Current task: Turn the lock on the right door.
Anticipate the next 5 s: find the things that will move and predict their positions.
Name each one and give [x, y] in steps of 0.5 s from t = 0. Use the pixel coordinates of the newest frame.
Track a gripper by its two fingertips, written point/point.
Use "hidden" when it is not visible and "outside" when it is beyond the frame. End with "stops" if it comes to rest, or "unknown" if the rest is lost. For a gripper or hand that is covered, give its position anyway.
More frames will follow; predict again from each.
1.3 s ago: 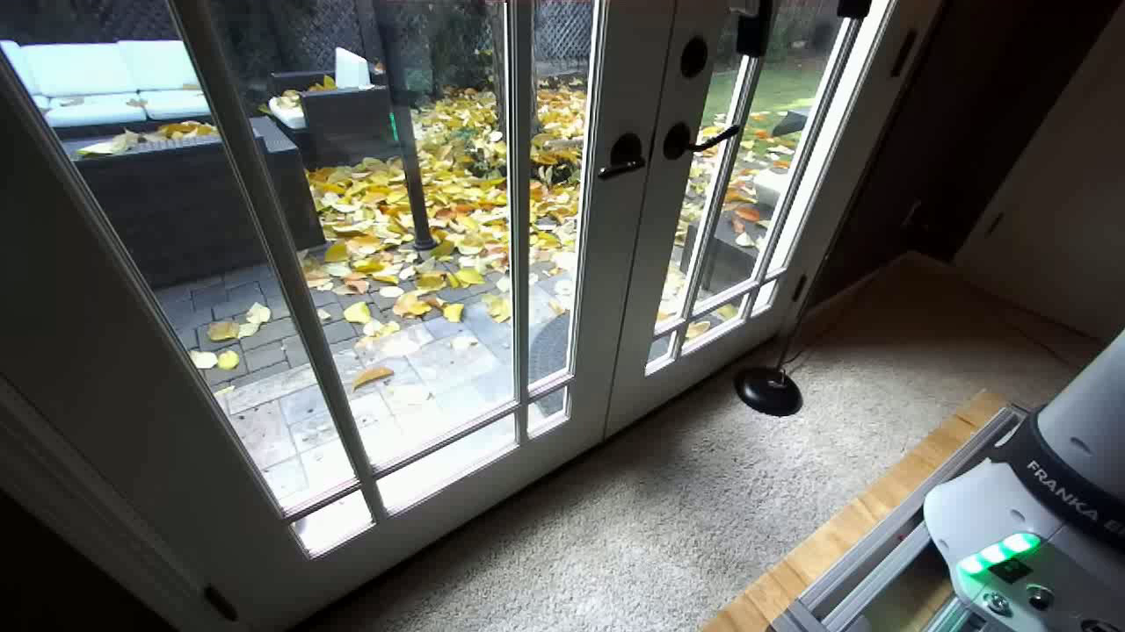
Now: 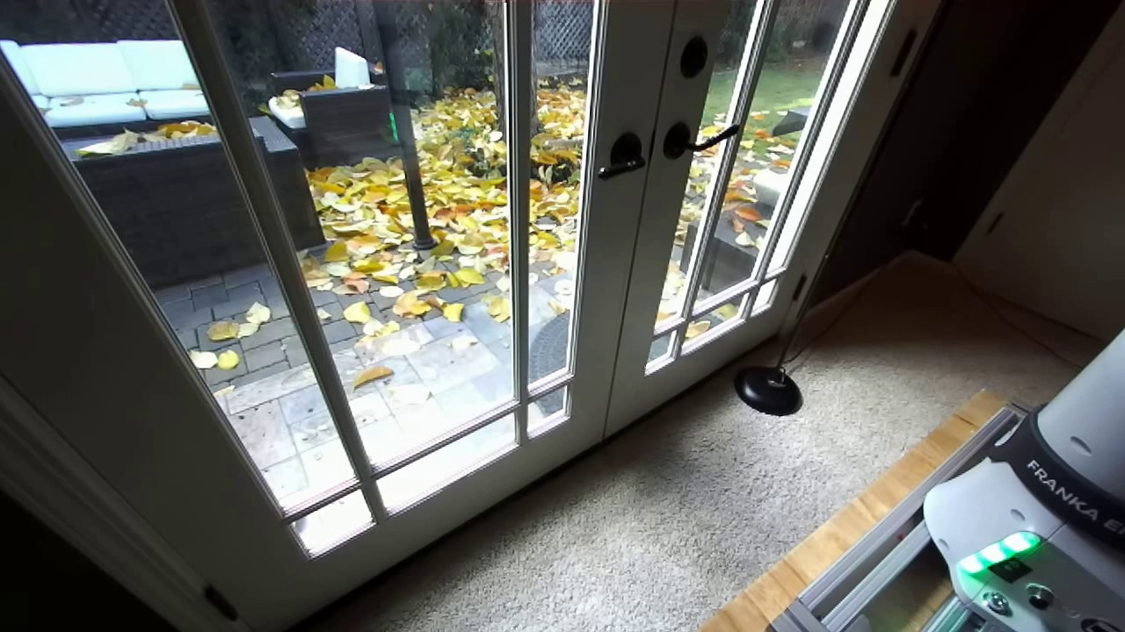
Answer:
robot gripper: outside outside outside [802, 0]/[833, 16] [774, 11]/[804, 29] [731, 27]/[759, 49] [723, 29]/[751, 50] [715, 32]/[741, 53] [701, 39]/[724, 61] [692, 45]/[709, 66] [696, 51]/[705, 63]

